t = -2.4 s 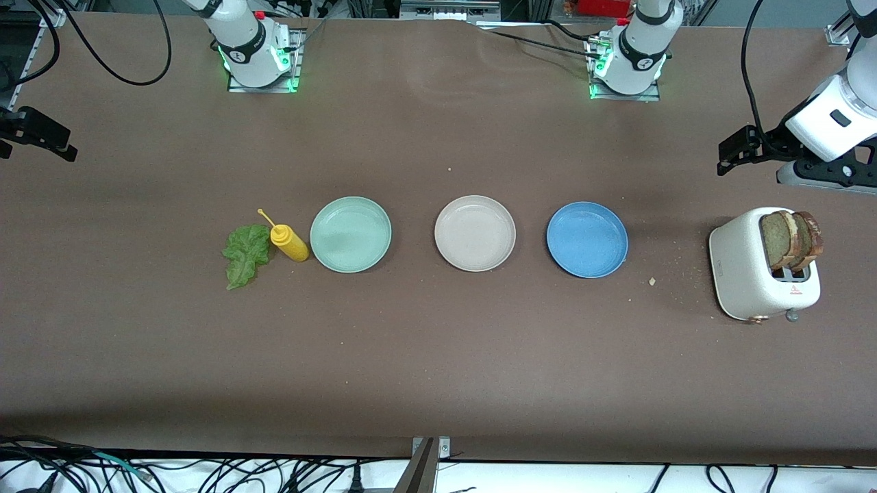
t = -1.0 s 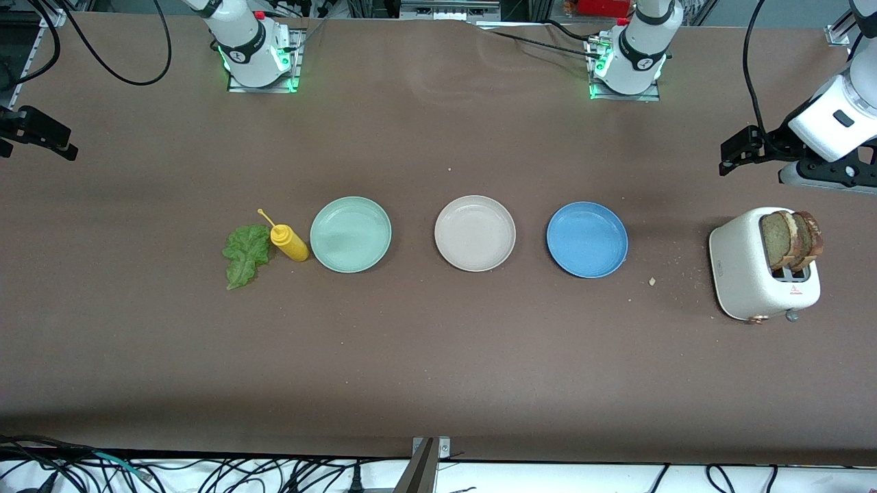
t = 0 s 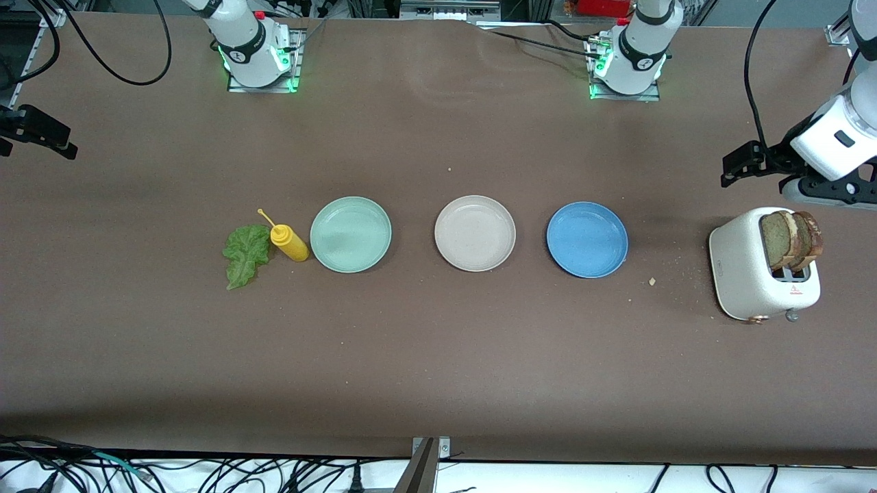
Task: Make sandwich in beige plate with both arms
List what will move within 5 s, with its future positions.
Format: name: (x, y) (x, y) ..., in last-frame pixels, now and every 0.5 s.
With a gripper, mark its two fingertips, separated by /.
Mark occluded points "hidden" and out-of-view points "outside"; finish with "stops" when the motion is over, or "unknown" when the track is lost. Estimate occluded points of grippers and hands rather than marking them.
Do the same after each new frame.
bread slice: (780, 241) (780, 241) (780, 241) (780, 241) (780, 241) (780, 241) (780, 241) (780, 241) (781, 242) (787, 242) (797, 235)
robot's left gripper: (724, 181)/(778, 187) (743, 202)/(794, 204) (772, 218)/(823, 216) (782, 234)/(832, 234) (768, 235)/(816, 236) (763, 235)/(808, 235) (761, 235)/(805, 235) (760, 235)/(795, 234) (774, 235)/(781, 235) (784, 237)/(789, 237) (825, 220)/(830, 220)

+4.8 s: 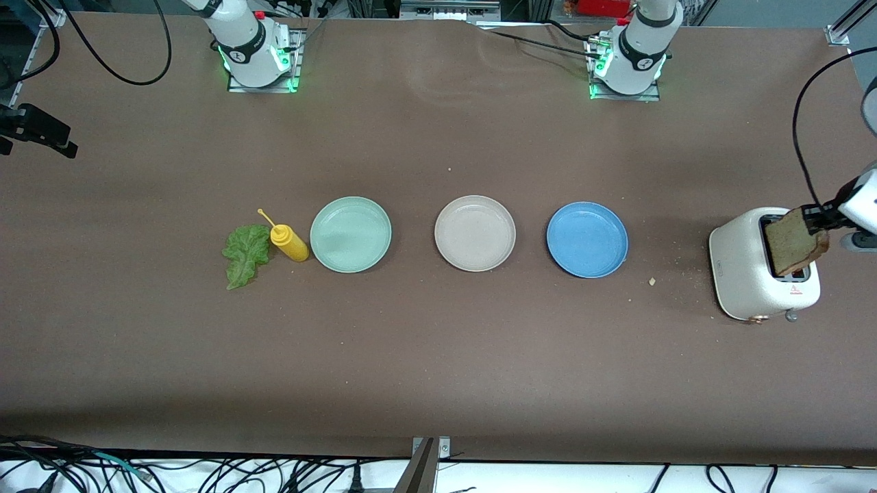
bread slice: (791, 241) (800, 226) (702, 229) (587, 217) (505, 210) (490, 217) (475, 224) (469, 220) (480, 226) stops
robot's left gripper: (808, 230)/(813, 230) (819, 213)/(824, 214) (710, 218)/(714, 219) (574, 210)/(577, 211) (509, 215)/(510, 216) (488, 228)/(490, 229) (487, 229)/(488, 230) (483, 220)/(484, 222) (500, 222)/(511, 236) (534, 228)/(553, 250) (598, 225)/(627, 250)
robot's right gripper: (11, 149)/(72, 152) (11, 149)/(71, 152) (11, 149)/(71, 152) (10, 148)/(71, 152) (9, 146)/(69, 150) (8, 145)/(68, 150) (8, 145)/(68, 149) (9, 145)/(69, 149) (9, 145)/(69, 149) (10, 146)/(70, 150) (30, 153)/(90, 154)

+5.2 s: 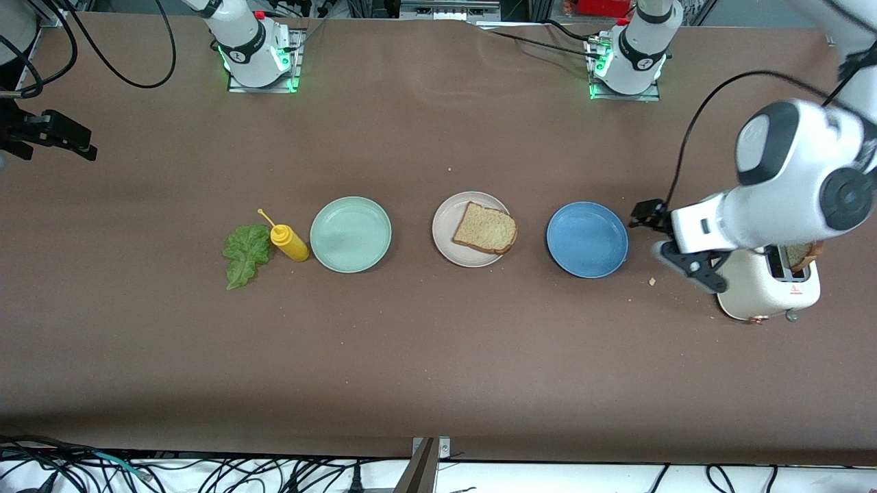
robot's left gripper: (636, 222)/(673, 246) (711, 185)/(764, 200) (719, 183)/(774, 196) (722, 181)/(776, 190) stops
robot's right gripper: (33, 154)/(92, 155) (72, 176)/(127, 174) (118, 218)/(167, 206) (159, 241)/(193, 210) (189, 262)/(206, 222) (218, 276)/(226, 238) (241, 283)/(248, 247) (268, 278)/(273, 242) (282, 271)/(285, 236) (285, 257)/(287, 224) (287, 261)/(290, 227)

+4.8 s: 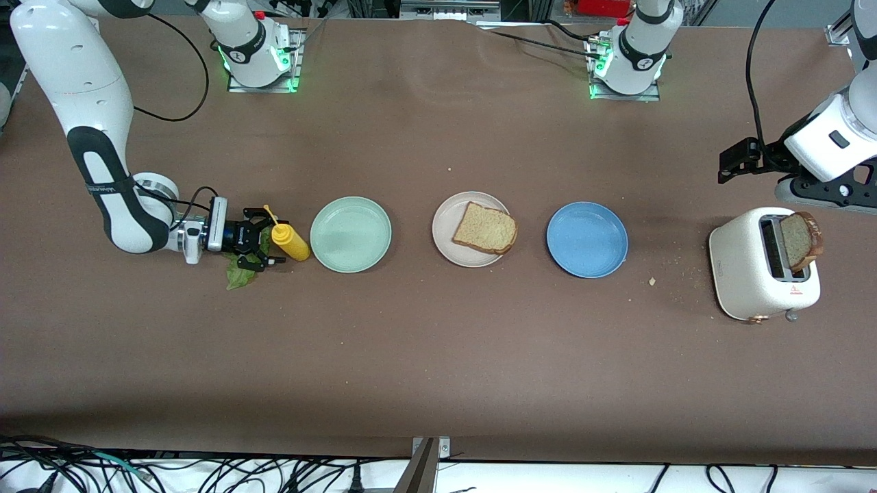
yellow mustard bottle: (289, 240) (289, 240) (290, 244) (300, 245) (351, 229) (398, 198) (414, 204) (410, 219) (411, 222) (389, 231) (367, 240)
robot's right gripper: (285, 258)/(288, 225) (293, 261)/(297, 231) (287, 262)/(288, 250) (295, 258)/(297, 248) (328, 236)/(332, 226) (379, 200)/(384, 191) (397, 206)/(401, 198) (390, 220)/(394, 213) (391, 225)/(394, 218) (391, 230)/(395, 223) (363, 238)/(369, 229)

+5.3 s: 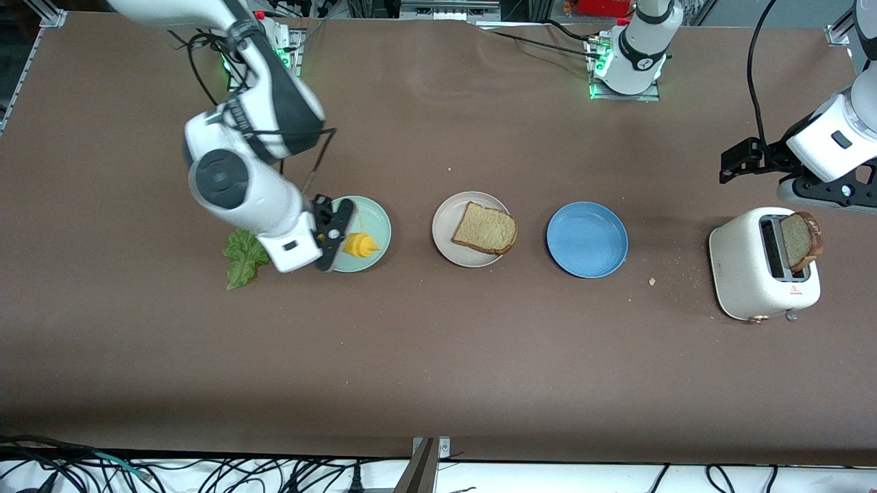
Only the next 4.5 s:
yellow mustard bottle: (355, 245) (309, 244) (271, 242) (273, 237) (280, 237) (283, 240) stops
robot's right gripper: (325, 247)/(330, 236) (285, 255)/(286, 244) (273, 257)/(271, 247) (284, 246)/(282, 237) (291, 250)/(290, 241) (297, 252)/(296, 243) (292, 259)/(291, 246) (250, 285)/(249, 250) (240, 282)/(242, 248) (230, 266)/(235, 234)

